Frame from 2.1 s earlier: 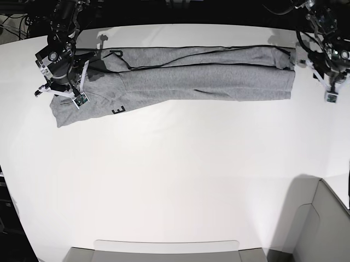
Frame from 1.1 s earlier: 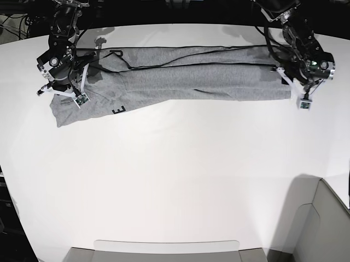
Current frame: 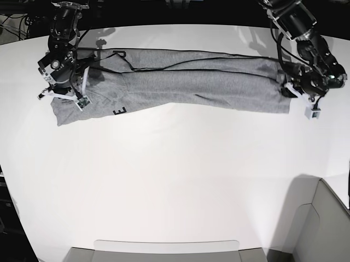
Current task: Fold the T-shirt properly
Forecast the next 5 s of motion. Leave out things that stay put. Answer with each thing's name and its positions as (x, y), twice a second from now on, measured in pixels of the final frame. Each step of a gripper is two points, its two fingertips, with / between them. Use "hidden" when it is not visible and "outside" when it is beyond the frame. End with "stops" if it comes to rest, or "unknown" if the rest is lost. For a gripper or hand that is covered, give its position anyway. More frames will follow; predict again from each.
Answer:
grey T-shirt: (162, 82) (157, 83) (165, 86) (183, 87) (181, 86) (180, 85) (176, 85) (169, 85) (162, 85) stops
robot's left gripper: (275, 75)/(265, 75) (260, 83)/(256, 82) (282, 79)/(281, 79) (299, 85)/(298, 85) (304, 87)/(303, 87) (306, 93)/(305, 92) (271, 88)/(269, 87) (227, 88)/(226, 87) (210, 94)/(208, 93) (209, 94)/(208, 93) (204, 84)/(202, 84)
robot's right gripper: (75, 83)/(67, 87) (81, 85)/(73, 90) (81, 89)/(73, 94) (83, 93)/(76, 98) (87, 114)/(77, 117) (70, 118)/(61, 120) (73, 114)/(64, 116) (75, 112)/(66, 113) stops

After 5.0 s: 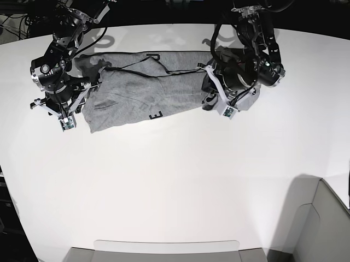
grey T-shirt: (162, 85) (162, 85) (162, 85) (162, 85) (162, 85) (162, 85) (162, 85) (162, 85) (163, 85) (169, 88) (174, 91)
robot's left gripper: (204, 84)/(202, 84) (199, 85)/(198, 84) (193, 94)/(183, 87) (218, 85)/(218, 85) (197, 71)/(196, 70) (199, 99)/(199, 99) (232, 96)/(232, 96) (228, 92)/(228, 92) (216, 85)/(216, 85) (216, 85)/(216, 85) (216, 81)/(216, 81)
robot's right gripper: (75, 110)/(66, 113) (76, 109)/(67, 111) (77, 108)/(68, 110) (75, 109)/(66, 111) (74, 112)/(65, 114) (78, 122)/(69, 124) (95, 120)/(86, 122) (71, 104)/(65, 104) (90, 85)/(85, 84) (116, 87)/(111, 88) (128, 97)/(127, 97)

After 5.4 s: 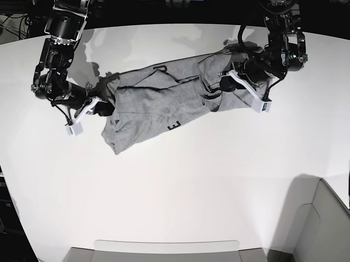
grey T-shirt: (179, 93) (166, 99) (154, 104) (151, 106) (161, 104) (167, 102) (170, 100) stops
robot's left gripper: (217, 83)/(217, 83) (217, 83)/(217, 83) (242, 88)/(241, 88) (243, 86)/(243, 86) (243, 86)/(243, 86) (242, 80)/(242, 80) (242, 80)/(242, 80) (241, 80)/(241, 80) (241, 80)/(241, 80) (240, 79)/(240, 79) (184, 106)/(184, 106)
robot's right gripper: (110, 112)/(109, 112) (69, 124)/(68, 123) (63, 131)/(61, 131) (85, 133)/(83, 133) (128, 124)/(126, 125) (186, 106)/(184, 107) (189, 87)/(187, 91) (184, 110)/(181, 115) (189, 96)/(188, 97) (204, 132)/(203, 134) (79, 133)/(79, 133)

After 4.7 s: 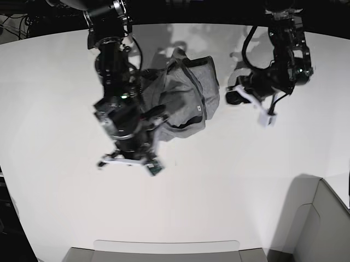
grey T-shirt: (171, 99) (171, 99) (171, 99) (172, 98) (177, 97) (179, 97) stops
robot's left gripper: (224, 95)/(224, 95) (165, 94)/(165, 94) (216, 123)/(216, 123) (189, 94)/(189, 94) (230, 96)/(230, 96) (230, 100)/(230, 99) (248, 89)/(248, 89) (256, 59)/(256, 59) (250, 24)/(250, 24) outside outside
robot's right gripper: (143, 161)/(143, 161) (72, 115)/(72, 115) (69, 102)/(68, 103) (67, 111)/(66, 111) (68, 114)/(68, 114) (95, 120)/(95, 120) (108, 94)/(107, 94) (108, 50)/(108, 50) (107, 22)/(107, 22) (111, 7)/(110, 7) (100, 7)/(100, 7)

